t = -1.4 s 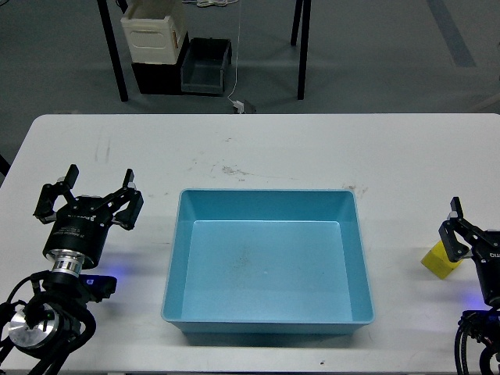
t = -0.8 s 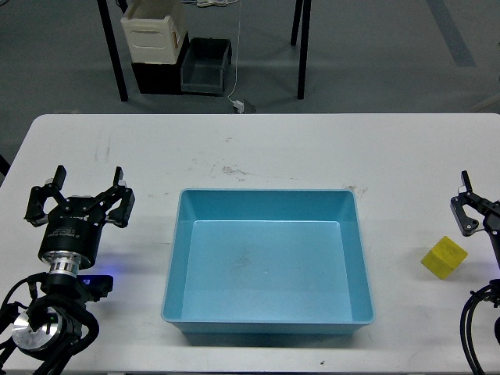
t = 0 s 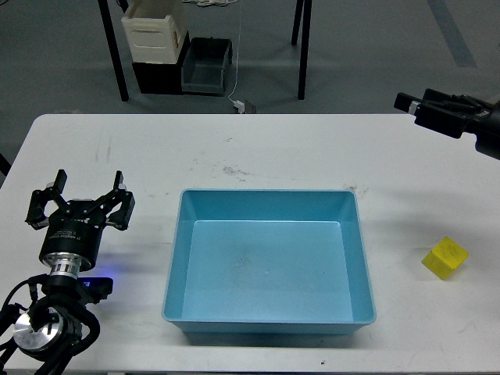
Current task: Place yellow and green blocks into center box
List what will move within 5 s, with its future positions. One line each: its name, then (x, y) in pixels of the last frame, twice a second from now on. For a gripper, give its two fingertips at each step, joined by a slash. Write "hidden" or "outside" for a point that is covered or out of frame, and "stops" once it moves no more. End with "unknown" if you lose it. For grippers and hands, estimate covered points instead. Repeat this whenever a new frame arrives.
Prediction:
yellow block: (444, 258) (444, 258) (444, 258) (444, 258) (444, 258) (442, 257) (392, 244) (329, 228) (294, 245) (288, 259) (284, 266)
robot's left gripper: (69, 171)/(122, 173) (70, 173)/(122, 175) (72, 176)/(124, 177) (72, 177)/(123, 178) (73, 179)/(124, 180) (73, 179)/(124, 180) (73, 181)/(124, 181) (68, 177)/(120, 177) (67, 176)/(119, 176) (68, 176)/(119, 176) (31, 117)/(88, 140)
robot's right gripper: (396, 85)/(420, 87) (444, 203)/(473, 175) (442, 249)/(467, 218) (439, 274)/(460, 241) (444, 279)/(464, 250) (426, 271)/(439, 253) (435, 216)/(437, 214) (318, 160)/(319, 159) (291, 250)/(291, 248) (283, 287)/(284, 242) (261, 195)/(277, 155)

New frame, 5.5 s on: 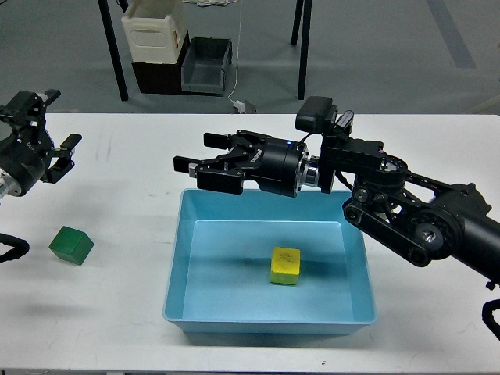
green block: (70, 246) (70, 246) (70, 246) (70, 246) (70, 246) (70, 246) (70, 246) (70, 246) (76, 249) (79, 197) (142, 198)
robot's left gripper: (58, 95)/(77, 136) (114, 85)/(99, 99) (155, 174)/(128, 154) (87, 228)/(62, 194) (77, 244)/(51, 214) (73, 250)/(46, 222) (76, 253)/(49, 228) (84, 253)/(60, 231) (84, 245)/(75, 237) (82, 187)/(72, 179) (196, 169)/(189, 157)
robot's right gripper: (176, 160)/(203, 139) (343, 97)/(324, 122) outside/(491, 156) outside outside outside outside outside outside outside outside

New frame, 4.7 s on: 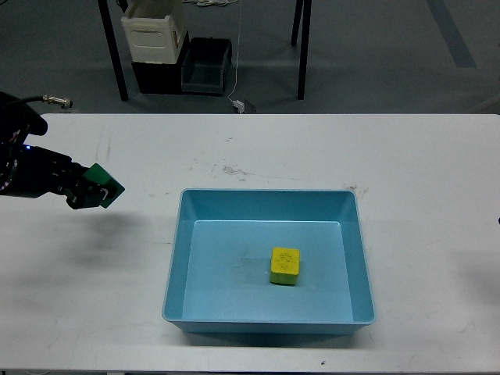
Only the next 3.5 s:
green block: (102, 186) (172, 207) (235, 228) (221, 239) (218, 248) stops
robot's left gripper: (117, 178)/(109, 170) (243, 190)/(238, 176) (244, 230)/(242, 215) (225, 256)/(221, 220) (271, 230)/(255, 192) (261, 106)/(254, 124) (93, 99)/(139, 129) (56, 152)/(111, 160)
robot's right gripper: outside outside outside outside outside outside/(485, 160) outside outside/(464, 189)

